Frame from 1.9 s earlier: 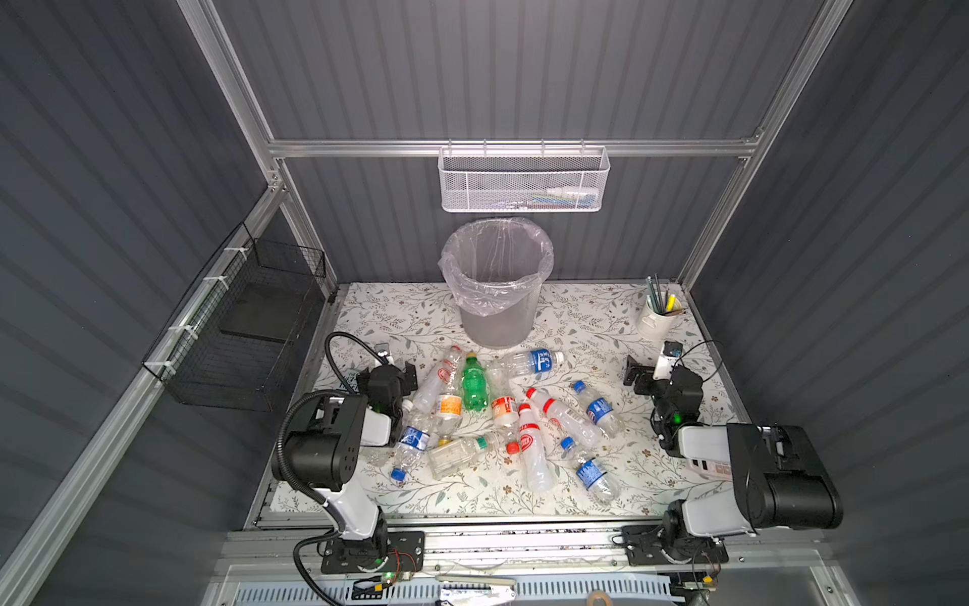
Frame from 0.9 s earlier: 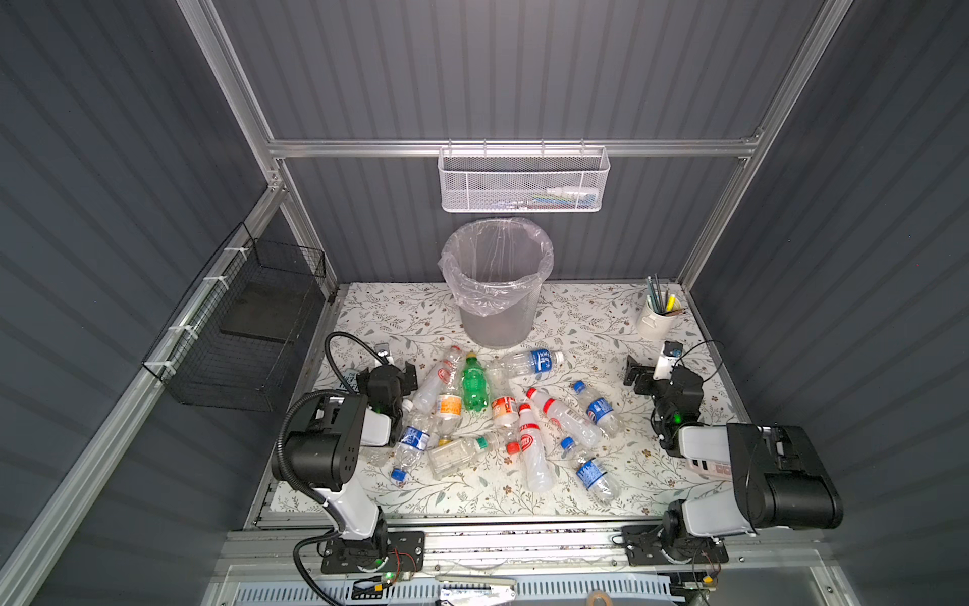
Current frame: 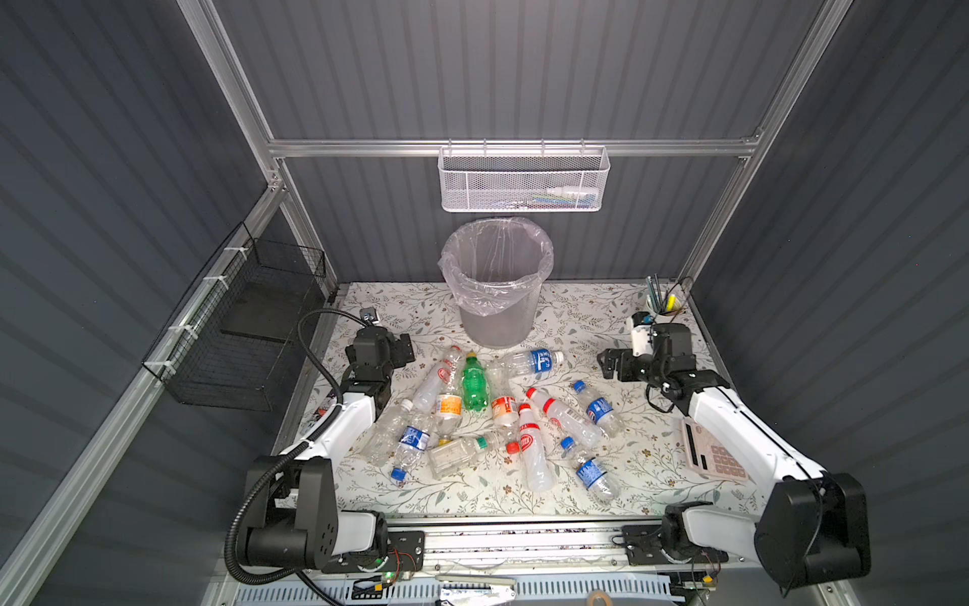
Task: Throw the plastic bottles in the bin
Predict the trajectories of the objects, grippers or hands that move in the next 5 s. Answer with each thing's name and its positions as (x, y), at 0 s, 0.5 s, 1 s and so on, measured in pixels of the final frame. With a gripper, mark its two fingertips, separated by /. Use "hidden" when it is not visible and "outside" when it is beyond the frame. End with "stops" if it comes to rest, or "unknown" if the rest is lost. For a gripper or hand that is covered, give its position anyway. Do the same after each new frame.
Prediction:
blue-capped water bottle: (595, 408) (597, 408) (600, 388) (603, 368) (616, 264) (526, 262) hidden hidden hidden hidden hidden
left gripper: (375, 338)/(410, 341) (377, 344)/(412, 347) (375, 345)/(410, 348) (373, 345)/(409, 348) (370, 348)/(406, 351) (369, 351)/(406, 354) (388, 363)/(423, 366) (410, 377)/(445, 381) (430, 394)/(463, 398) (435, 406)/(468, 408) (439, 407)/(467, 409)
right gripper: (604, 376)/(600, 355) (589, 415)/(603, 391) (592, 397)/(605, 376) (596, 379)/(608, 361) (609, 290)/(620, 268) (541, 254)/(539, 232) (550, 283)/(546, 262) (583, 324)/(581, 304) (607, 358)/(606, 339) stops

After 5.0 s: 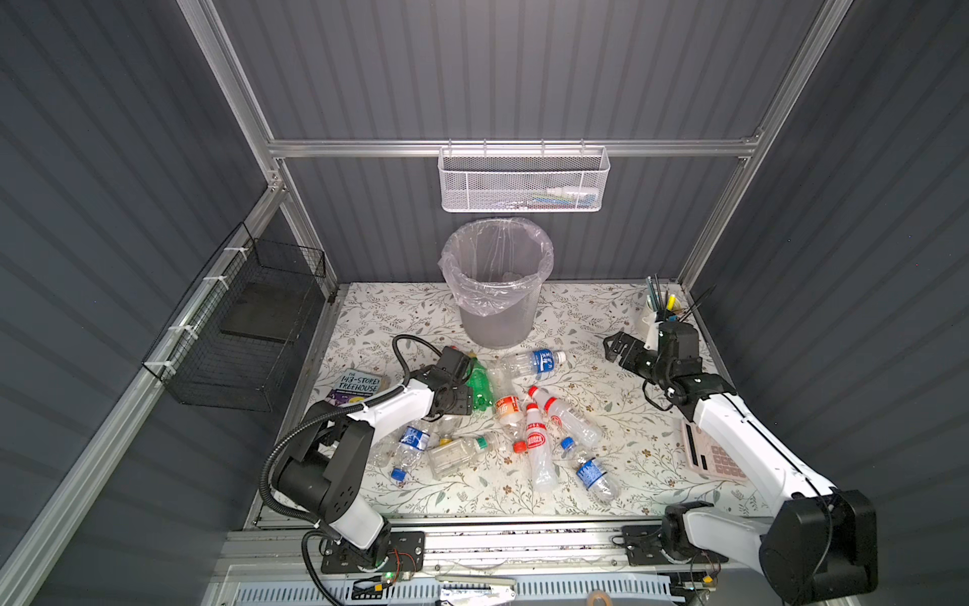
clear bottle with orange label: (451, 405) (447, 373) (443, 281) hidden hidden hidden hidden hidden hidden hidden hidden
left gripper: (439, 409)/(468, 411) (434, 385)/(462, 388) (434, 310)/(462, 312) (471, 250)/(496, 254) (470, 243)/(492, 247) (439, 296)/(467, 299) (399, 319)/(429, 323) (391, 322)/(422, 327) stops
right gripper: (607, 359)/(607, 339) (614, 359)/(615, 339) (625, 361)/(629, 339) (635, 363)/(640, 339) (633, 364)/(637, 340) (606, 375)/(603, 353) (569, 403)/(577, 381) (558, 418)/(572, 399) stops

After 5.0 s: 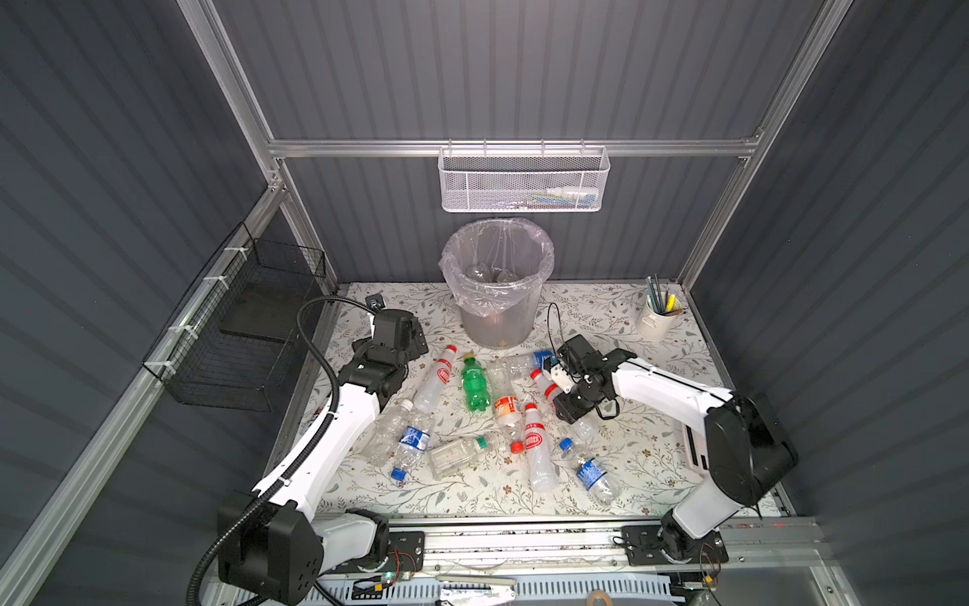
white bottle with red cap: (565, 408) (595, 320) (567, 221) hidden hidden hidden hidden hidden hidden hidden hidden
blue-capped water bottle: (591, 473) (591, 473) (591, 473) (591, 473) (591, 473) (591, 473) (590, 473) (587, 438) (558, 358) (507, 269) (499, 270)
left gripper: (391, 323)/(422, 327) (391, 326)/(422, 330) (391, 329)/(422, 334) (391, 333)/(422, 337) (392, 335)/(424, 339) (392, 335)/(424, 339) (392, 335)/(424, 339) (392, 336)/(424, 340) (393, 337)/(424, 342) (393, 339)/(425, 344) (404, 344)/(435, 350)
right gripper: (556, 414)/(572, 398) (584, 340)/(604, 330) (555, 247)/(576, 242) (551, 255)/(552, 236) (575, 364)/(571, 342) (575, 435)/(582, 414) (574, 471)/(592, 455) (575, 442)/(596, 433) (553, 357)/(566, 345) (515, 258)/(512, 237) (550, 289)/(544, 265)

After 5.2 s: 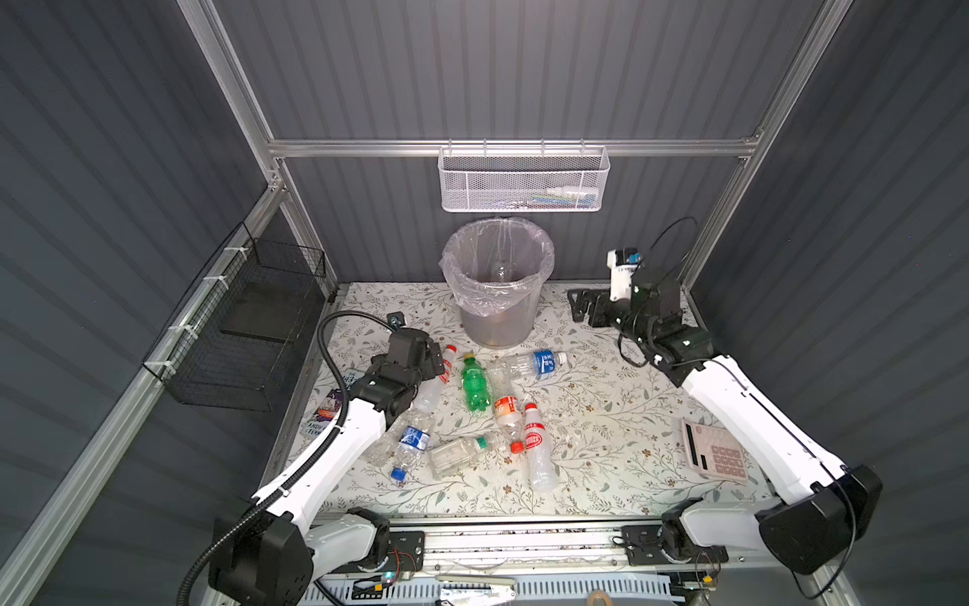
green soda bottle: (474, 383) (474, 383) (474, 383) (474, 383) (468, 370) (444, 317) (454, 258) hidden hidden hidden hidden
left gripper: (410, 347)/(441, 353) (430, 367)/(460, 373) (459, 391)/(487, 394) (462, 392)/(490, 392) (456, 381)/(483, 383) (433, 334)/(459, 334) (454, 277)/(479, 278) (470, 275)/(495, 278) (434, 313)/(463, 316) (424, 329)/(454, 334) (421, 330)/(452, 335)
right gripper: (575, 318)/(569, 294) (578, 374)/(577, 353) (576, 371)/(575, 350) (580, 370)/(579, 348) (580, 370)/(580, 348) (583, 370)/(581, 348) (585, 369)/(584, 348) (584, 373)/(584, 352) (559, 388)/(558, 369) (537, 426)/(546, 409) (532, 442)/(553, 434)

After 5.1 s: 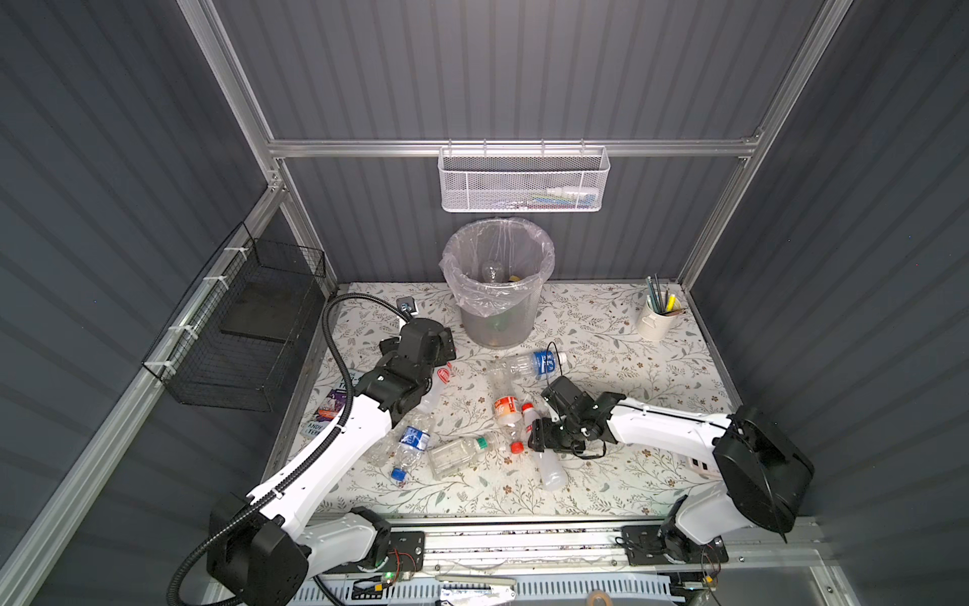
white bottle with red cap: (544, 448) (553, 429) (589, 343) (561, 252) hidden hidden hidden hidden hidden hidden hidden
white bottle with red cap: (436, 380) (436, 380) (436, 380) (436, 380) (436, 380) (436, 380) (436, 380) (436, 380) hidden hidden (418, 299)
left gripper: (421, 330)/(451, 335) (417, 332)/(447, 337) (413, 338)/(443, 342) (413, 346)/(443, 352) (415, 365)/(445, 371) (421, 382)/(450, 387) (428, 391)/(456, 395) (431, 382)/(460, 388) (429, 377)/(457, 383) (423, 365)/(449, 369) (409, 313)/(433, 315)
right gripper: (531, 445)/(554, 439) (540, 427)/(562, 421) (576, 347)/(599, 348) (552, 250)/(573, 255) (545, 235)/(551, 222) (582, 295)/(581, 271) (610, 360)/(612, 338) stops

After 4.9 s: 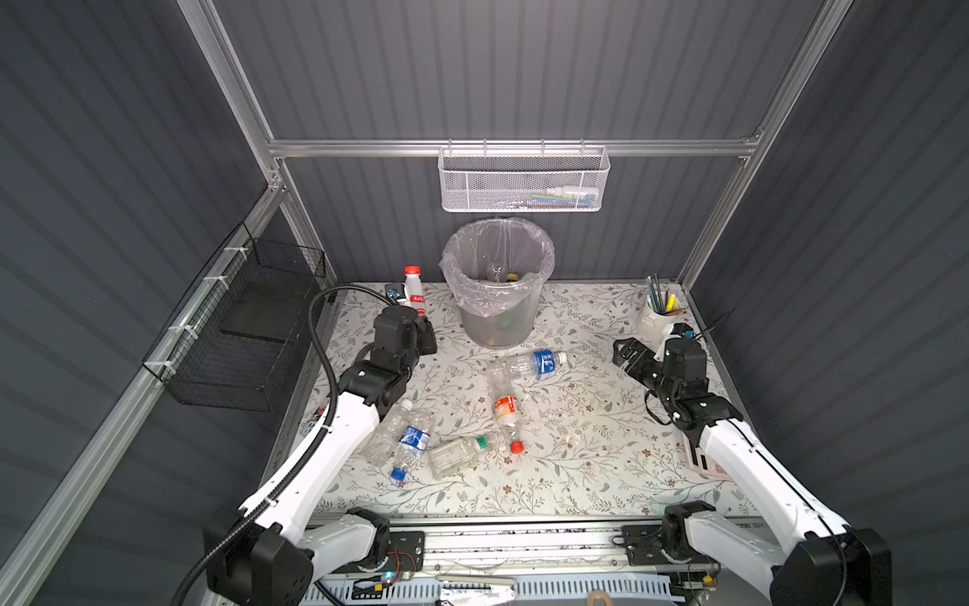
white bottle with red cap: (416, 311) (428, 220) (495, 267) stops
white-capped blue-label bottle: (535, 364) (535, 364) (535, 364) (535, 364) (535, 364) (535, 364) (542, 367) (572, 341) (581, 263) (565, 211) hidden
left gripper: (407, 324)/(431, 326) (419, 242)/(444, 241) (480, 241)/(504, 241) (440, 262)/(463, 262) (404, 321)/(434, 324) (395, 343)/(427, 347) (394, 348)/(425, 353) (394, 351)/(426, 356) (397, 355)/(428, 360) stops
right gripper: (615, 362)/(616, 342) (621, 361)/(624, 339) (625, 362)/(627, 341) (608, 366)/(605, 346) (568, 379)/(553, 351) (546, 376)/(534, 349) (548, 376)/(537, 357) (575, 354)/(561, 338) (583, 283)/(566, 267) (564, 245)/(549, 226) (562, 258)/(550, 236)

